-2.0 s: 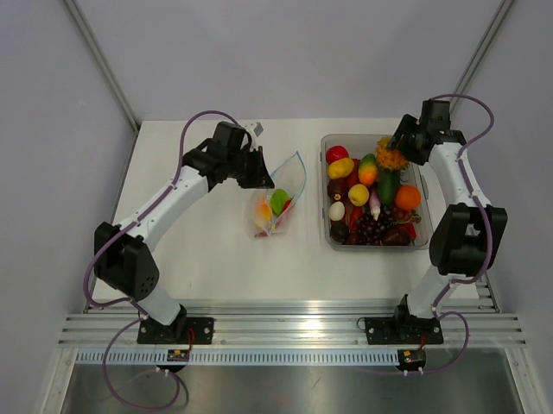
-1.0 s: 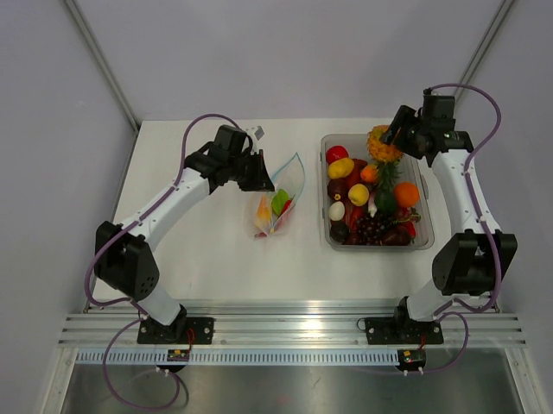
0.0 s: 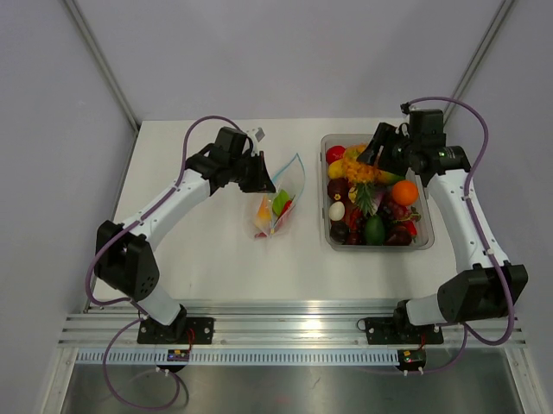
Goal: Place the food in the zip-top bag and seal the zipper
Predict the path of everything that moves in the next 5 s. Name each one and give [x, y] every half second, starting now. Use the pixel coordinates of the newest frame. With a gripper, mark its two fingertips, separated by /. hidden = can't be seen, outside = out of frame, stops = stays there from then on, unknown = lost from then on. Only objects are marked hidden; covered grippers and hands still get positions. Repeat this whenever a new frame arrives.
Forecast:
toy pineapple: [360, 173] [358, 183] [358, 180] [357, 179] [361, 172] [356, 192] [354, 199] [353, 208] [355, 201] [357, 184] [356, 188]
robot's left gripper: [275, 190]/[275, 190] [276, 192]/[276, 192] [279, 194]/[279, 194] [281, 195]/[281, 195] [282, 196]/[282, 196] [281, 197]/[281, 197] [281, 197]/[281, 197] [281, 198]/[281, 198] stops
robot's right gripper: [360, 159]/[378, 165] [351, 164]/[373, 171] [356, 185]/[380, 192] [355, 204]/[362, 206] [355, 192]/[355, 192] [342, 211]/[345, 216] [345, 189]/[362, 200] [348, 217]/[366, 229] [348, 235]/[352, 237] [348, 214]/[348, 214] [339, 218]/[339, 218]

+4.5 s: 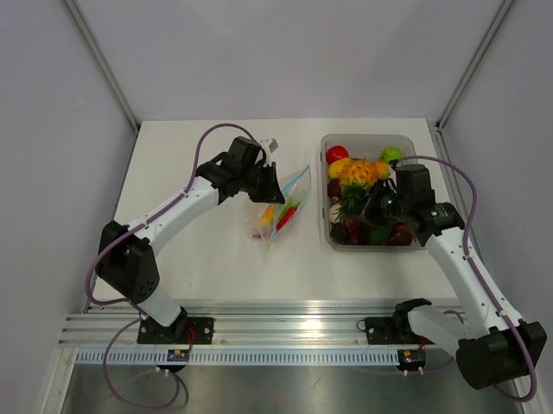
toy pineapple: [357, 183] [356, 189] [355, 195] [354, 197] [353, 195] [353, 195] [353, 195] [351, 192] [339, 166] [305, 169] [303, 187]
robot's left gripper: [284, 201]/[284, 201] [284, 201]/[284, 201] [281, 200]/[281, 200] [280, 203]/[280, 203] [279, 205]/[279, 205] [278, 200]/[278, 200] [275, 185]/[275, 185] [276, 179]/[276, 179] [277, 177]/[277, 177] [278, 178]/[278, 178] [283, 178]/[283, 178]
robot's right gripper: [347, 213]/[347, 213] [338, 219]/[338, 219] [340, 194]/[339, 203] [355, 155]/[352, 170] [356, 123]/[368, 136] [329, 180]/[355, 173] [330, 187]/[354, 177] [348, 170]/[349, 169] [347, 139]/[351, 140] [312, 150]/[317, 152] [310, 168]/[314, 170]

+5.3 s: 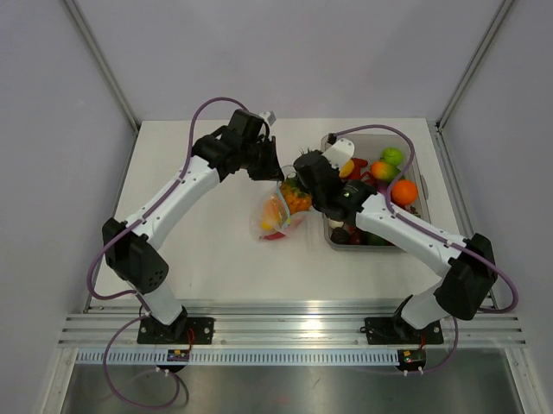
clear zip-top bag with blue zipper: [283, 205] [285, 205] [287, 204] [283, 196] [267, 180] [249, 196] [274, 194] [281, 193] [279, 191] [283, 197] [283, 198]
toy pineapple: [297, 191] [292, 197] [288, 202] [282, 197] [268, 183] [247, 201] [272, 196] [279, 194] [278, 193] [285, 191] [287, 192]
robot's left gripper: [284, 178]/[284, 178] [286, 177]/[286, 177] [287, 178]/[287, 178] [287, 183]/[287, 183] [247, 153]/[247, 153] [248, 174]/[248, 174] [251, 182]/[253, 181] [245, 190]/[259, 190] [256, 203]/[264, 202] [262, 189]/[262, 189] [263, 190]/[263, 190]
robot's right gripper: [304, 172]/[309, 175] [296, 177]/[311, 182] [321, 175]/[342, 182] [323, 205]/[323, 205] [273, 170]/[273, 170] [273, 185]/[273, 185] [283, 181]/[283, 181] [284, 188]/[284, 188] [285, 185]/[285, 185] [278, 174]/[296, 176] [276, 175]/[284, 175]

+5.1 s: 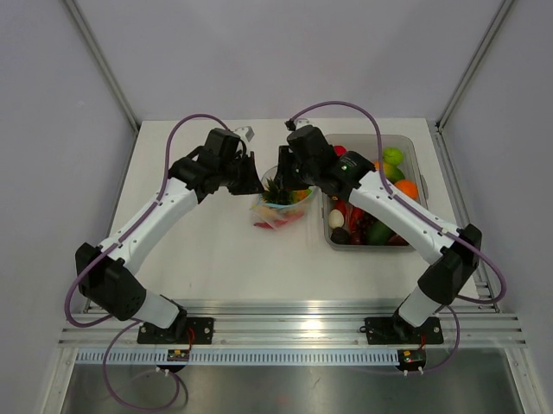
clear zip-top bag with blue zipper: [283, 198] [281, 196] [280, 194] [283, 198] [284, 198] [285, 197] [286, 194] [278, 188] [277, 192] [280, 197] [281, 196]
robot's left gripper: [263, 190]/[263, 190] [263, 192]/[263, 192] [262, 192]/[262, 192] [268, 189]/[268, 189] [265, 191]/[265, 191] [266, 191]/[266, 191] [265, 189]/[265, 189] [256, 168]/[256, 168] [252, 188]/[252, 188] [259, 192]/[259, 192] [260, 193]/[260, 193]
robot's right gripper: [275, 182]/[283, 181] [266, 202]/[267, 202] [262, 202]/[271, 201] [270, 198]/[282, 197] [280, 186]/[280, 186] [276, 200]/[276, 200] [295, 167]/[295, 167] [344, 183]/[362, 189] [332, 184]/[354, 194] [330, 186]/[349, 196] [336, 185]/[345, 190]

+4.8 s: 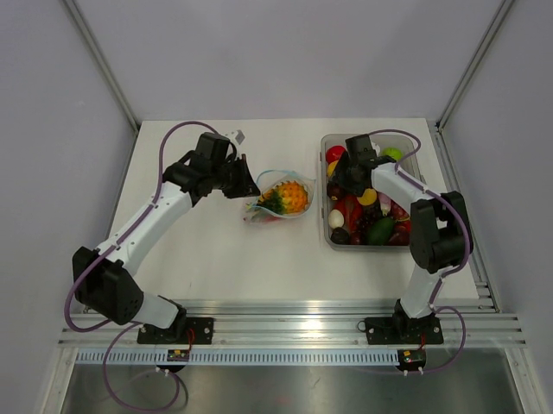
dark red round fruit: [337, 190] [341, 187] [348, 175] [307, 176] [301, 186] [309, 196] [308, 198] stops
round yellow fruit: [366, 195] [366, 195] [366, 195] hidden hidden [366, 195] [366, 195] [366, 195] [366, 191] [356, 185] [321, 185]
robot's left gripper: [260, 192]/[260, 192] [263, 191]/[263, 191] [266, 188]/[266, 188] [269, 179]/[269, 179] stops
robot's right gripper: [332, 184]/[347, 191] [342, 186]/[350, 190] [351, 172]/[361, 177] [298, 166]/[310, 167] [283, 176]/[306, 176] [343, 158]/[356, 161] [363, 192]/[382, 199] [357, 194]/[381, 200] [360, 190]/[375, 194] [365, 170]/[376, 173] [302, 183]/[315, 183]

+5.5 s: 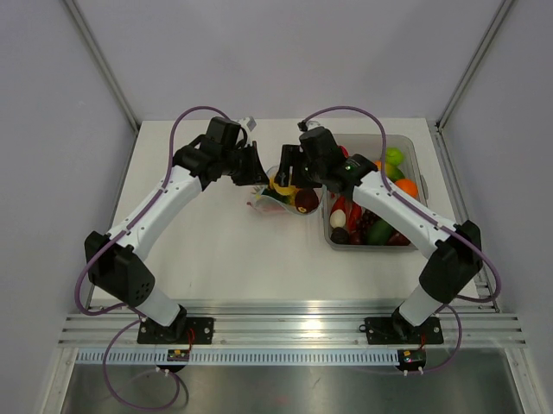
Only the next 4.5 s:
dark red round fruit: [307, 201] [307, 201] [306, 203] [305, 202] [295, 182] [296, 179] [296, 179] [296, 181] [299, 182] [305, 185]
round yellow fruit: [284, 185] [289, 189] [289, 190] [288, 189] [278, 173] [279, 173] [279, 174] [280, 176] [282, 177] [284, 179]
robot's left gripper: [269, 181]/[269, 181] [269, 181]/[269, 181] [269, 180]/[269, 180] [269, 180]/[269, 180] [252, 155]/[276, 154] [219, 170]/[241, 175] [232, 179]/[247, 188] [247, 190]/[254, 197] [255, 192]/[255, 192] [259, 196]/[259, 196]
robot's right gripper: [277, 180]/[297, 180] [306, 178]/[325, 179] [318, 215]/[338, 219] [315, 212]/[318, 213] [305, 173]/[305, 173] [307, 170]/[307, 170] [308, 173]/[308, 173] [307, 175]/[307, 175] [307, 178]/[309, 178] [302, 166]/[318, 158]

